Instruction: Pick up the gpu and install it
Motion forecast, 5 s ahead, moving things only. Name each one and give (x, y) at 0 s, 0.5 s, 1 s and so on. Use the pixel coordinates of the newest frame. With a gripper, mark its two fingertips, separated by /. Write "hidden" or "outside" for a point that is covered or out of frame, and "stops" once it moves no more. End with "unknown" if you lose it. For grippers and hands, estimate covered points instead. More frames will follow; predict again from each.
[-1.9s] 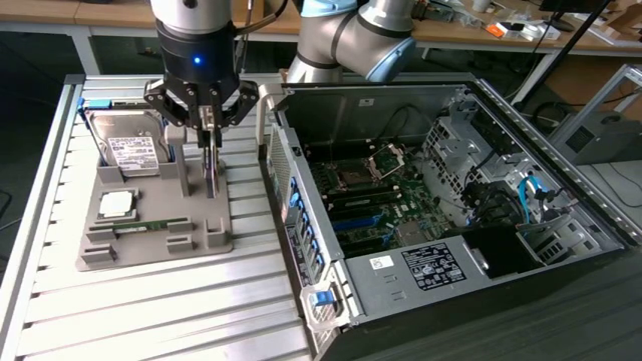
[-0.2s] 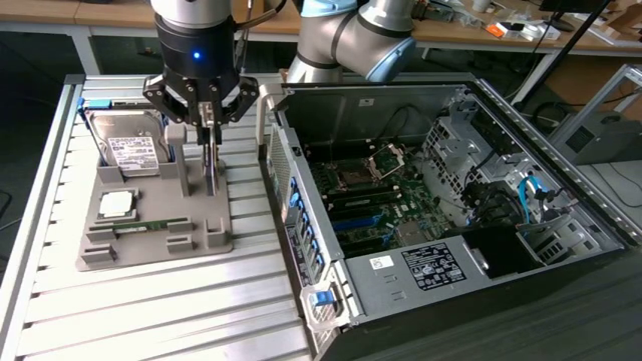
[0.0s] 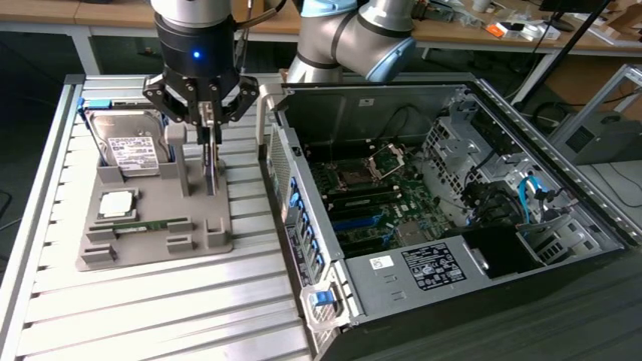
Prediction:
graphics card: (211, 153) (211, 152) (210, 151) (210, 149) (210, 148) (210, 147) (210, 146) stops

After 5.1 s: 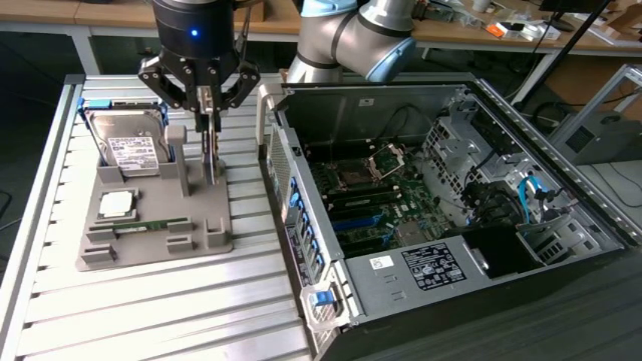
graphics card: (210, 140) (209, 139) (209, 138) (209, 137) (209, 135) (209, 133) (209, 132) stops
gripper: (215, 125)/(202, 126) (215, 124)/(202, 124) (215, 123)/(202, 123) (215, 122)/(202, 122) (215, 120)/(201, 120) (215, 119)/(201, 119) stops

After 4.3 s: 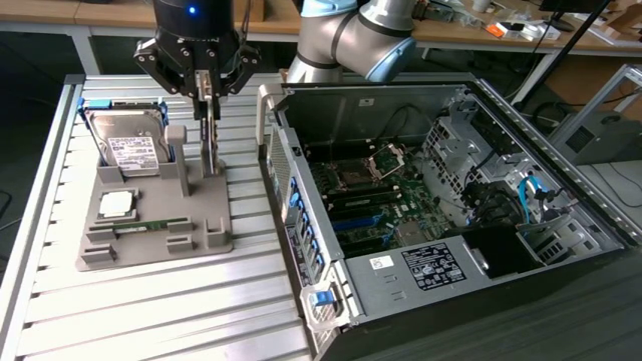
graphics card: (208, 127) (209, 128) (210, 128) (212, 128) (213, 128) (215, 129) (217, 129) (219, 129) (221, 129) (222, 122) (227, 121)
gripper: (214, 113)/(201, 113) (214, 112)/(201, 112) (215, 116)/(201, 116) (216, 115)/(202, 116) (220, 115)/(206, 115) (223, 115)/(210, 115) (226, 115)/(212, 115) (226, 115)/(212, 115) (227, 115)/(213, 115) (228, 108)/(214, 108) (233, 109)/(218, 108)

